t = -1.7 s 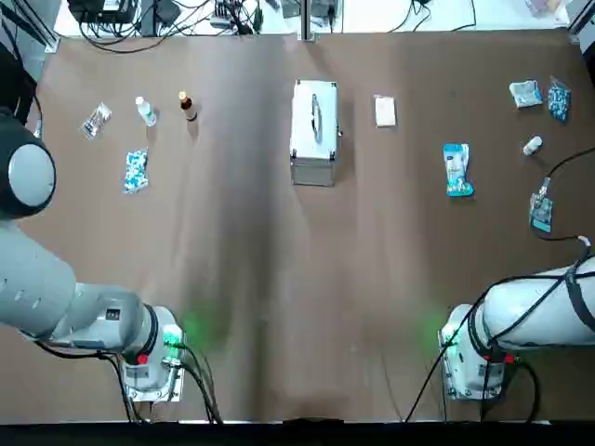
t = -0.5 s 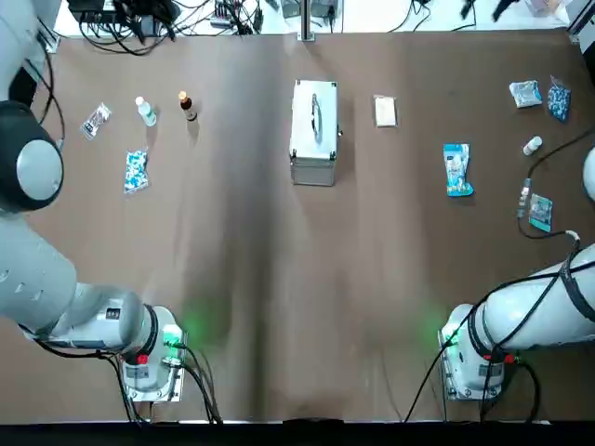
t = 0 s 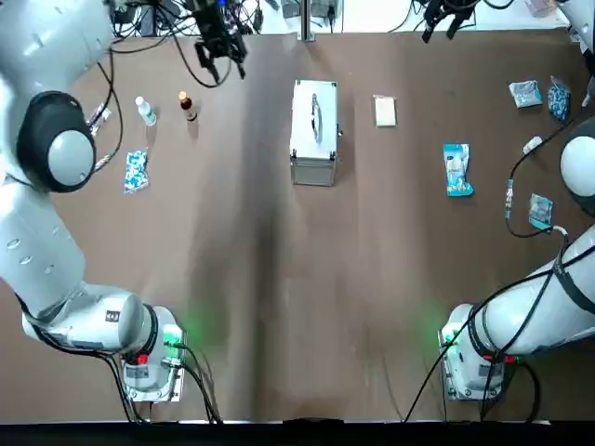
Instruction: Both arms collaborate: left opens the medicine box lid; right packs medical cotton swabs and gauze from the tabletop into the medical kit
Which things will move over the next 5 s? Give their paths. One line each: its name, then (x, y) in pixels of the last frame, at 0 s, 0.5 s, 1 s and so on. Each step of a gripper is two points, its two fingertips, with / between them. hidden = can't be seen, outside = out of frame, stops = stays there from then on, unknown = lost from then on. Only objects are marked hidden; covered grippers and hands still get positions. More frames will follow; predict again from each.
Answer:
silver medicine box lid: (313, 121) (313, 121) (313, 121) (313, 121) (313, 121) (313, 121) (313, 121) (312, 118) (308, 111) (298, 104) (291, 102)
left gripper: (218, 82)/(244, 77) (255, 91)/(281, 83) (288, 100)/(315, 88) (302, 104)/(326, 92) (306, 105)/(321, 98) (309, 110)/(318, 105) (311, 112)/(316, 110) (309, 109)/(314, 106) (301, 101)/(306, 98) (286, 95)/(291, 92) (277, 96)/(284, 93)
right gripper: (425, 42)/(450, 38) (403, 42)/(416, 53) (382, 46)/(384, 69) (364, 75)/(371, 97) (355, 103)/(360, 125) (346, 115)/(350, 137) (339, 123)/(342, 142) stops

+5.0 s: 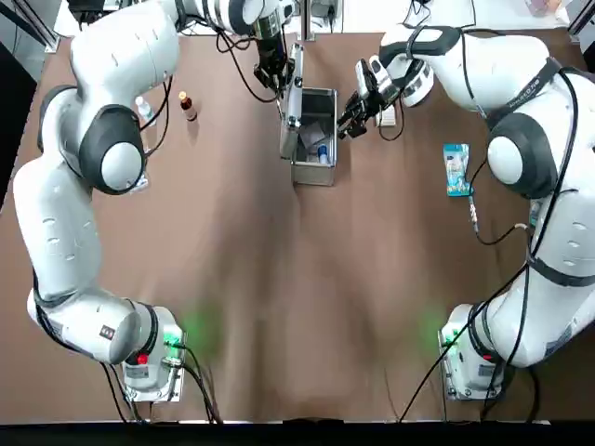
right gripper: (337, 124)/(340, 138) (337, 124)/(340, 138) (337, 124)/(340, 138) (338, 124)/(341, 139) (348, 103)/(354, 125) (367, 64)/(374, 89) (395, 41)/(404, 59) (428, 28)/(439, 35) (457, 21)/(473, 17) (468, 48)/(492, 48) (464, 96)/(489, 98)

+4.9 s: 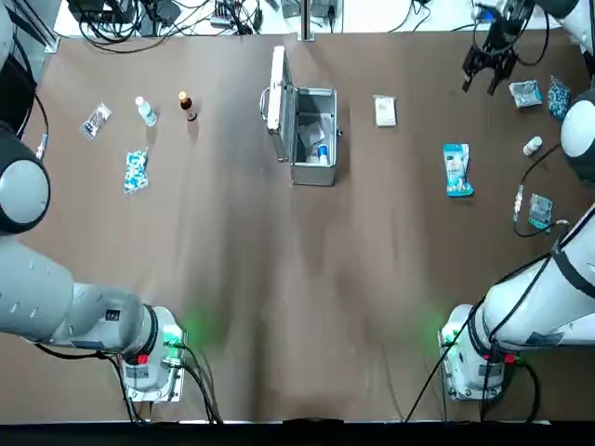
blue and white cotton swab packet: (457, 170) (457, 170) (457, 170) (458, 170) (455, 163) (433, 120) (400, 103) (360, 108) (319, 113) (313, 131) (312, 140)
right gripper: (465, 91)/(490, 94) (459, 125)/(481, 128) (454, 156)/(473, 160) (453, 169)/(468, 172) (454, 168)/(461, 170) (431, 117)/(438, 120) (399, 97)/(406, 100) (360, 104)/(367, 106) (321, 111)/(327, 112) (315, 115)/(327, 118) (315, 110)/(335, 114)

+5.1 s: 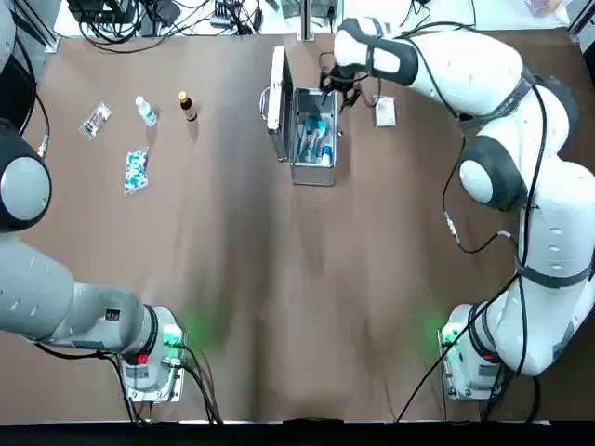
white gauze packet: (385, 111) (385, 111) (385, 111) (385, 111) (383, 110) (371, 103) (358, 96) (338, 101) (318, 112) (317, 130) (314, 129)
right gripper: (322, 104)/(340, 112) (370, 79)/(395, 85) (374, 88)/(398, 93) (374, 99)/(397, 102) (373, 107)/(394, 109) (364, 98)/(381, 101) (355, 89)/(367, 92) (335, 93)/(347, 97) (313, 101)/(329, 105) (308, 108)/(333, 113) (312, 95)/(338, 105)

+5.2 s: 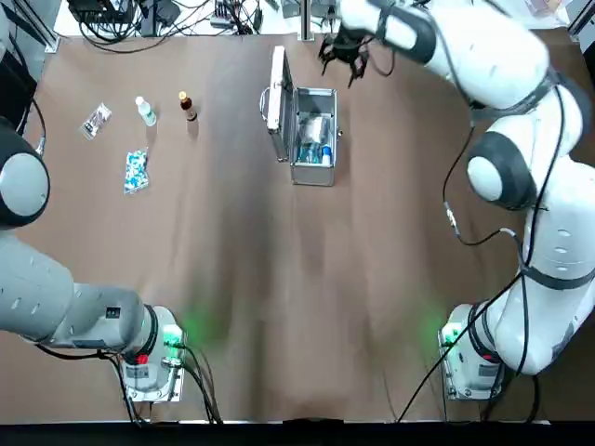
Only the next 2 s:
right gripper: (323, 74)/(349, 87) (377, 36)/(403, 50) (456, 14)/(486, 22) outside (495, 7)/(530, 11)

